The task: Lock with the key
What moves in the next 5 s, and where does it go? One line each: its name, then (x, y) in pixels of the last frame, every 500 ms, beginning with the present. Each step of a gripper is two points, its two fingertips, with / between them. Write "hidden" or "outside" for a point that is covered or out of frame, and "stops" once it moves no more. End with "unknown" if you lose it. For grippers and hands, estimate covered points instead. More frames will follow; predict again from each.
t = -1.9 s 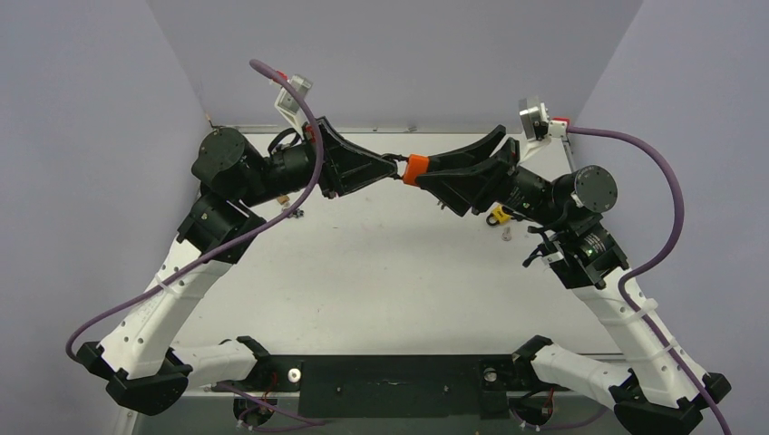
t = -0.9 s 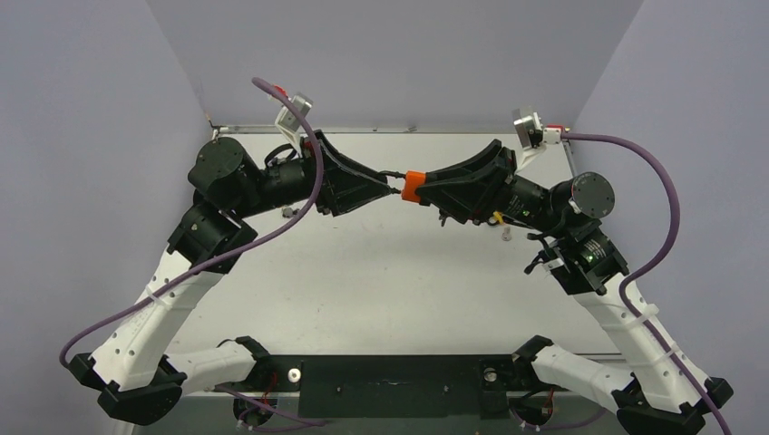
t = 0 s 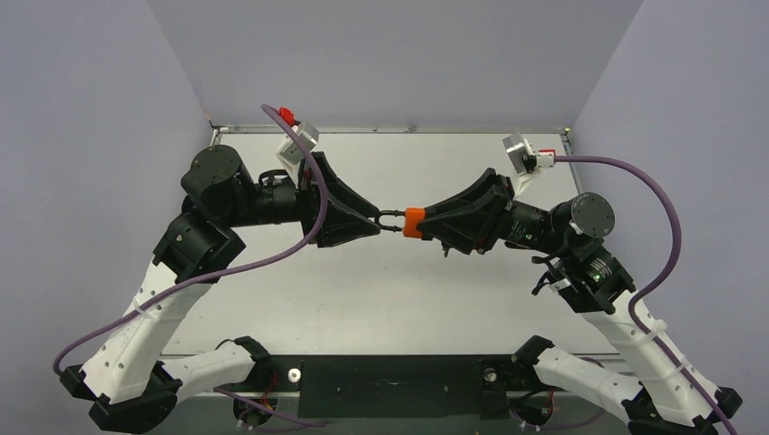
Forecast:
orange padlock: (404, 222) (400, 225) (398, 226) (398, 223) (399, 217) (401, 212) (401, 207) (398, 207) (395, 206) stops
black-headed key bunch: (445, 243) (440, 244) (437, 245) (436, 243) (436, 240) (437, 235) (437, 232) (427, 223) (421, 216) stops
robot's left gripper: (379, 214)/(380, 225) (384, 217)/(384, 218) (388, 221)/(388, 221) (389, 214)/(389, 214) (394, 211)/(394, 211) (399, 208)/(399, 208) (398, 200)/(398, 200) (384, 193)/(384, 193) (382, 194)/(382, 194) stops
robot's right gripper: (418, 222)/(418, 217) (414, 224)/(414, 219) (411, 226)/(412, 221) (405, 222)/(406, 217) (404, 218)/(406, 213) (405, 212)/(407, 207) (405, 206)/(407, 201) (418, 207)/(425, 190) (426, 211)/(425, 200) (424, 212)/(424, 202) (418, 212)/(418, 212)

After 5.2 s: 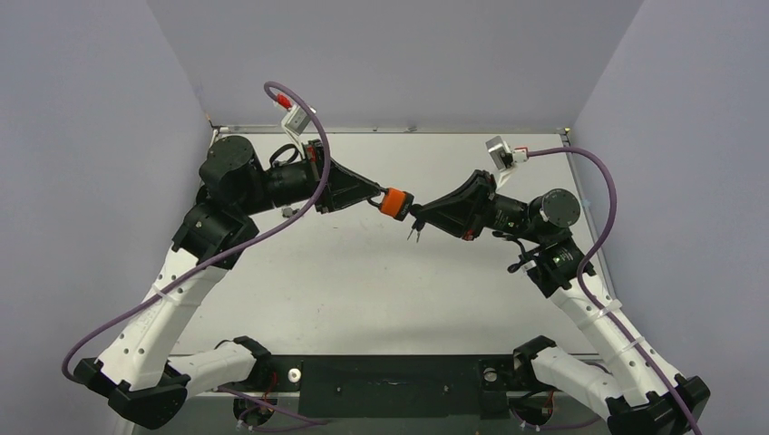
orange padlock: (392, 202) (374, 179) (399, 211) (405, 219) (403, 225) (402, 225) (402, 225) (402, 225) (402, 225) hidden (402, 225)
black-headed key bunch: (417, 222) (432, 216) (444, 212) (422, 210) (419, 215) (422, 220) (422, 220) (422, 220) (422, 220) hidden (422, 220)
brass long-shackle padlock: hidden (280, 196) (280, 196) (280, 196) (280, 196) hidden (280, 196) (280, 196) (289, 202) (313, 224) (330, 230)
silver key with gray figurine keychain: (292, 211) (292, 211) hidden hidden hidden (292, 211) (292, 211) (292, 211) (297, 217) (315, 236) (339, 244)
robot's left gripper: (378, 187)/(378, 187) (360, 165)/(360, 165) (391, 200)/(391, 200) (401, 211)/(402, 211) (387, 216)/(395, 212) (321, 187)/(333, 181) (278, 203)/(289, 195) (279, 198)/(287, 192) (282, 199)/(288, 195) (313, 231)/(318, 226) (332, 232)/(336, 226)
robot's right gripper: (418, 211)/(418, 211) (437, 210)/(437, 210) (444, 207)/(444, 207) (418, 208)/(418, 208) (417, 211)/(417, 211) (415, 213)/(419, 214) (408, 207)/(427, 211) (407, 198)/(426, 203) (401, 205)/(419, 211) (381, 218)/(398, 220) (354, 232)/(368, 231)

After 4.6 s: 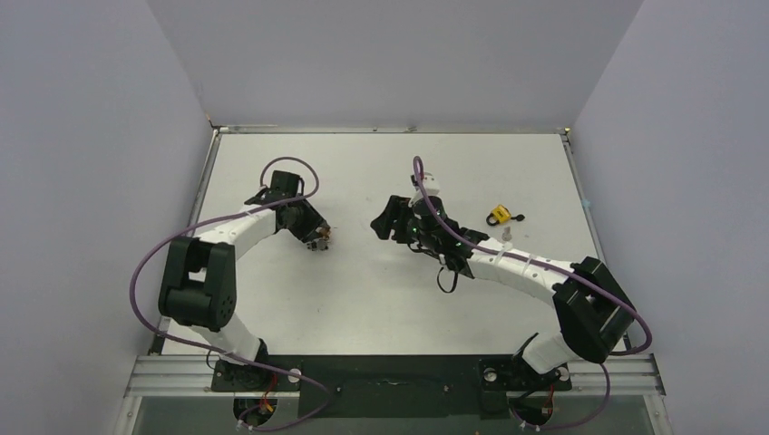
brass long-shackle padlock: (320, 230) (334, 230) (342, 225) (353, 221) (357, 218) (365, 210) (379, 224) (387, 234) (388, 234) (394, 238) (395, 242)
silver key with gray figurine keychain: (320, 242) (346, 245) (344, 242) (362, 245) (352, 238) (362, 230) (387, 242) (400, 252) (402, 259) (414, 269) (419, 271)
robot's left gripper: (321, 234)/(326, 228) (336, 232)/(340, 225) (345, 226)/(348, 220) (353, 225)/(355, 218) (355, 222)/(358, 215) (362, 217)/(366, 207) (357, 213)/(360, 202) (362, 222)/(362, 210) (357, 201)/(361, 203) (355, 213)/(353, 228) (367, 224)/(364, 238)
robot's right gripper: (373, 224)/(389, 225) (351, 237)/(366, 236) (348, 230)/(362, 229) (349, 222)/(359, 221) (354, 219)/(356, 219) (365, 210)/(367, 210) (395, 207)/(397, 206) (391, 239)/(392, 237) (391, 238)/(392, 237) (405, 241)/(405, 239) (403, 246)/(404, 244)

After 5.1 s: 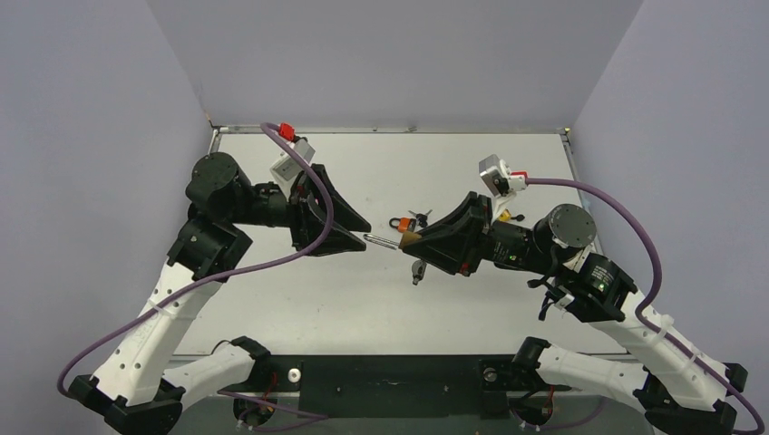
brass long-shackle padlock: (395, 242) (393, 238) (394, 236) (397, 221) (394, 212) (396, 208) (397, 211) (398, 212) (398, 215) (398, 217) (398, 221)
silver key with gray figurine keychain: (418, 270) (417, 268) (419, 261) (419, 234) (419, 225) (425, 221) (424, 232) (426, 242) (426, 244) (422, 246) (421, 252)
robot's left gripper: (370, 230)/(367, 242) (376, 233)/(375, 242) (376, 232)/(376, 234) (376, 221)/(376, 221) (374, 205)/(374, 205) (375, 202)/(375, 202) (376, 204)/(376, 204) (376, 205)/(376, 205) (377, 206)/(377, 206) (378, 209)/(378, 209) (385, 211)/(385, 211)
robot's right gripper: (403, 245)/(404, 243) (400, 242)/(400, 240) (401, 239)/(401, 237) (410, 237)/(426, 211) (437, 201)/(456, 178) (399, 221)/(410, 197) (406, 222)/(408, 204) (406, 222)/(406, 213) (405, 217)/(405, 216) (401, 220)/(401, 218) (397, 226)/(397, 223)

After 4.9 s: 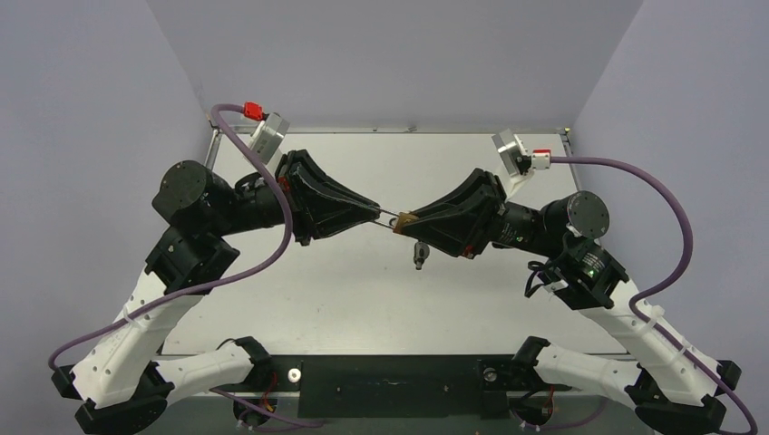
silver key with gray figurine keychain: (421, 252) (425, 250) (431, 250) (432, 248) (431, 245) (428, 242) (419, 242) (412, 241) (407, 243) (405, 241) (404, 238)
robot's left gripper: (384, 211)/(384, 211) (392, 211)/(392, 211) (396, 213)/(396, 213) (402, 214)/(402, 214) (406, 208)/(406, 208) (400, 202)/(400, 202) (396, 205)/(396, 205) (389, 207)/(389, 207) (379, 204)/(379, 204) stops
robot's right gripper: (398, 225)/(397, 223) (402, 223)/(402, 221) (406, 218)/(406, 215) (407, 215)/(407, 213) (406, 212)/(406, 210) (403, 209)/(403, 206) (400, 204)/(411, 192) (424, 201)/(443, 186) (429, 215)/(442, 198) (404, 234)/(412, 217) (403, 229)/(408, 219)

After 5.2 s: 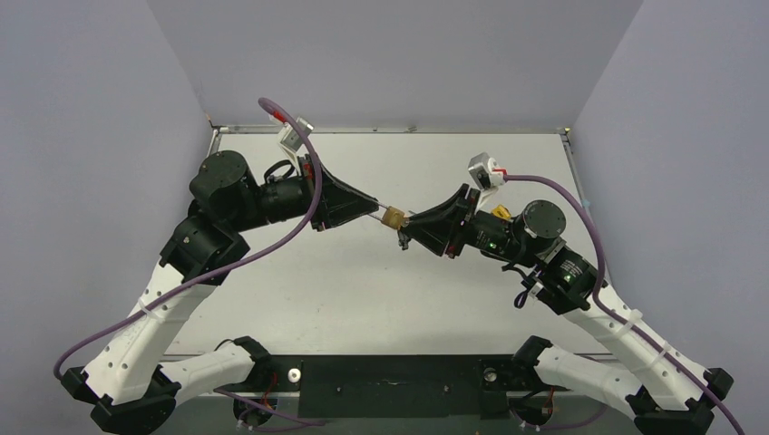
brass long-shackle padlock: (387, 215) (372, 201) (351, 195) (322, 208) (310, 222) (306, 226) (306, 226) (306, 226) (306, 226) (306, 226) hidden
silver key with gray figurine keychain: (404, 237) (405, 231) (409, 222) (378, 212) (340, 208) (326, 213) (322, 218) (326, 214) hidden hidden hidden
robot's left gripper: (378, 204)/(378, 204) (362, 189)/(362, 189) (346, 188)/(346, 188) (314, 203)/(314, 203) (300, 224)/(303, 221) (281, 234)/(288, 225) (280, 213)/(291, 203) (309, 192)/(323, 184) (354, 198)/(371, 197) (357, 209)/(376, 215) (349, 215)/(369, 222)
robot's right gripper: (402, 225)/(403, 223) (411, 223)/(411, 223) (411, 215)/(411, 215) (379, 202)/(379, 202) (337, 191)/(337, 191) (323, 203)/(323, 203) (317, 210)/(328, 212) (324, 197)/(346, 199) (396, 189)/(419, 193) (442, 193)/(464, 199) (445, 197)/(469, 204)

